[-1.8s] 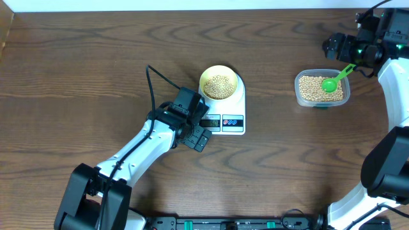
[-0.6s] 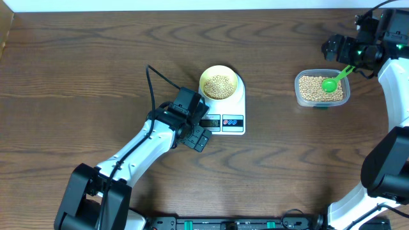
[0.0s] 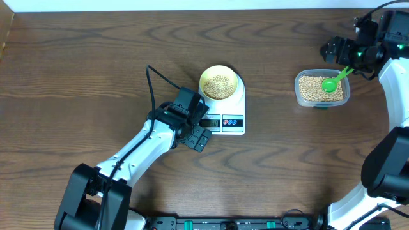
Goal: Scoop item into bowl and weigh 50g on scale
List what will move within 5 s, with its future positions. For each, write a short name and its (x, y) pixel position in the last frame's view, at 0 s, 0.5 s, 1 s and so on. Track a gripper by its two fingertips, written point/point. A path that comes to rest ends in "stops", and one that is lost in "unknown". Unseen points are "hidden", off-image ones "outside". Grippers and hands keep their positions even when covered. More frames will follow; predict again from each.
robot's right gripper: (321, 49)/(349, 57) (326, 30)/(356, 35) (359, 31)/(408, 32) (333, 87)/(379, 85) (324, 113)/(367, 110) (314, 122)/(352, 119) (307, 128)/(342, 127) stops

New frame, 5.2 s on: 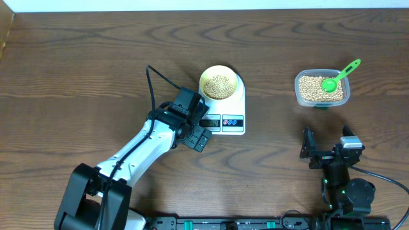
robot's left gripper: (180, 125)/(204, 140) (180, 125)/(204, 140) (180, 125)/(204, 140) (180, 125)/(204, 140) (167, 103)/(198, 120) (118, 115)/(161, 131) (118, 125)/(160, 135) (128, 119)/(166, 126) (112, 127)/(147, 126) (110, 130)/(145, 129) (111, 130)/(145, 129)

